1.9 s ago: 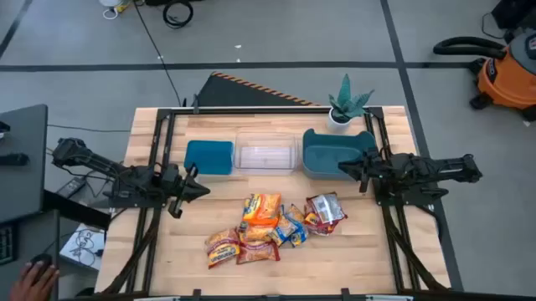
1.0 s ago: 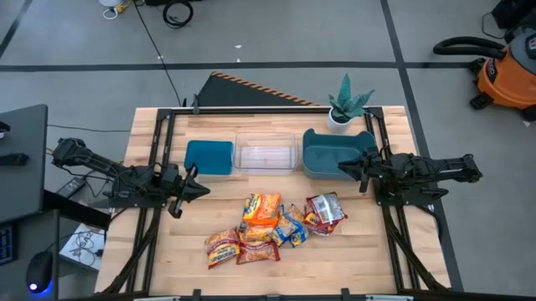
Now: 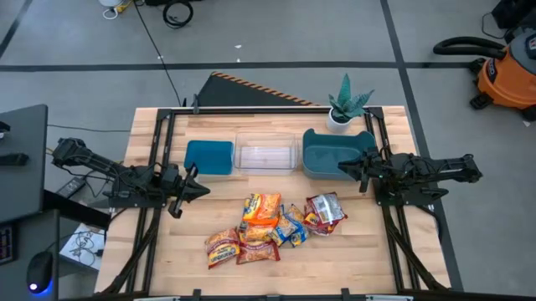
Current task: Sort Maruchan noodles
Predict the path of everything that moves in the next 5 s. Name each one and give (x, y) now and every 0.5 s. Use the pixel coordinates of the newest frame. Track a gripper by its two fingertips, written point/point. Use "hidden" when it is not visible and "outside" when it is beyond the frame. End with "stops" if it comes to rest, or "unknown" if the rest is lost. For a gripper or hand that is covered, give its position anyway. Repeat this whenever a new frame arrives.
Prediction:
orange noodle packet: (262, 209) (262, 209) (262, 209) (262, 209) (262, 209) (262, 209) (262, 208) (262, 208) (263, 204) (265, 179) (260, 152)
robot's right gripper: (338, 166)/(338, 163) (338, 166)/(338, 163) (339, 159)/(340, 156) (338, 168)/(337, 165) (325, 191)/(324, 188) (296, 209)/(294, 199) (276, 227)/(273, 213) (269, 222)/(268, 215) (271, 210)/(271, 209) (274, 163)/(274, 163) (266, 143)/(266, 142)

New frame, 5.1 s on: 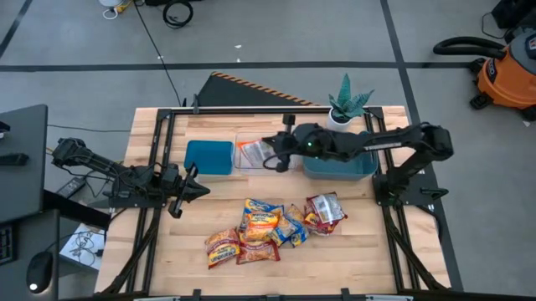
orange noodle packet: (260, 227) (260, 227) (260, 227) (260, 227) (260, 227) (260, 227) (260, 227) (260, 227) (260, 222) (259, 214) (257, 201)
robot's right gripper: (262, 138)/(262, 138) (254, 138)/(254, 138) (256, 142)/(256, 142) (256, 140)/(256, 139) (261, 160)/(261, 159) (264, 164)/(264, 156) (264, 205)/(259, 196) (274, 233)/(269, 223) (267, 228)/(263, 221) (268, 220)/(268, 220) (259, 191)/(259, 191)

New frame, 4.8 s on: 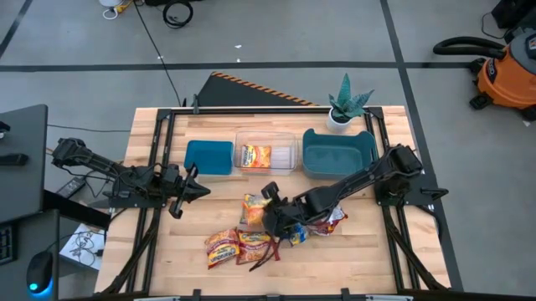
orange noodle packet: (258, 210) (256, 187) (254, 165) (255, 156) stops
red noodle packet: (320, 219) (320, 219) (320, 219) (320, 219) (320, 219) (320, 219) (320, 219) (320, 218) hidden (311, 192) (331, 169)
robot's right gripper: (264, 207)/(263, 207) (257, 162)/(257, 161) (258, 149)/(258, 149) (260, 161)/(259, 151) (277, 213)/(273, 201) (298, 216)/(294, 205) (308, 227)/(304, 216) (305, 223)/(303, 219) (300, 211)/(300, 211) (302, 179)/(302, 179) (329, 145)/(329, 144)

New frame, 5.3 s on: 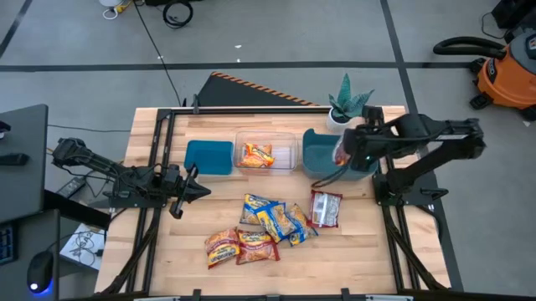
red noodle packet: (346, 152) (357, 160) (342, 161) hidden (341, 161) stops
red noodle packet with white label: (325, 209) (325, 209) (325, 209) (325, 209) (325, 209) (325, 209) (325, 209) (324, 208) (326, 208) (330, 196) (334, 163)
robot's right gripper: (349, 135)/(349, 134) (360, 146)/(360, 146) (342, 157)/(342, 154) (330, 163)/(330, 155) (328, 213)/(326, 205) (326, 233)/(324, 225) (336, 229)/(335, 222) (339, 224)/(338, 219) (340, 207)/(340, 207) (336, 185)/(336, 185) (347, 145)/(347, 145)

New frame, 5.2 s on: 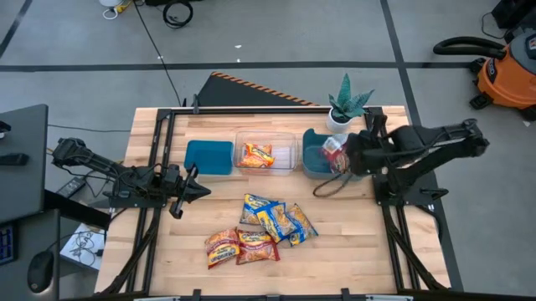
red noodle packet with white label: (335, 150) (334, 152) (333, 154) (332, 156) hidden hidden (330, 161) stops
robot's left gripper: (210, 191)/(210, 192) (210, 191)/(210, 192) (210, 191)/(210, 192) (210, 191)/(210, 192) (210, 191)/(210, 192) (210, 191)/(210, 192) (210, 191)/(210, 192) (206, 185)/(206, 185) (206, 176)/(206, 177) (216, 182)/(216, 183) (245, 203)/(245, 209)
robot's right gripper: (353, 137)/(353, 136) (364, 144)/(364, 144) (360, 141)/(359, 141) (326, 159)/(325, 156) (314, 147)/(315, 136) (310, 175)/(310, 164) (299, 198)/(297, 187) (303, 208)/(301, 197) (307, 226)/(306, 215) (301, 235)/(300, 224) (302, 234)/(302, 223)

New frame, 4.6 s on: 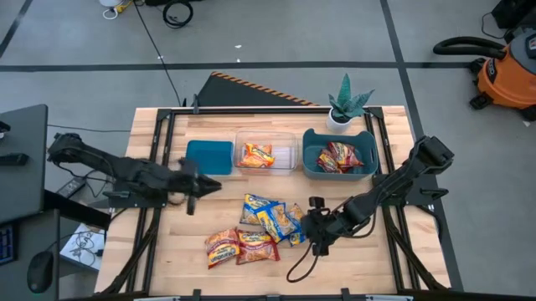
blue noodle packet: (276, 222) (276, 222) (276, 222) (277, 221) (273, 206) (257, 173) (238, 152) (213, 148) (216, 152) (215, 159) (209, 159)
robot's left gripper: (222, 185)/(222, 189) (254, 205)/(254, 212) (273, 200)/(273, 210) (275, 206)/(275, 212) (269, 202)/(269, 203) (251, 166)/(251, 166) (231, 140)/(231, 140) (207, 138)/(207, 138) (213, 147)/(213, 147) (212, 157)/(212, 158) (196, 146)/(200, 150)
robot's right gripper: (303, 234)/(302, 223) (302, 233)/(302, 222) (306, 228)/(306, 217) stops

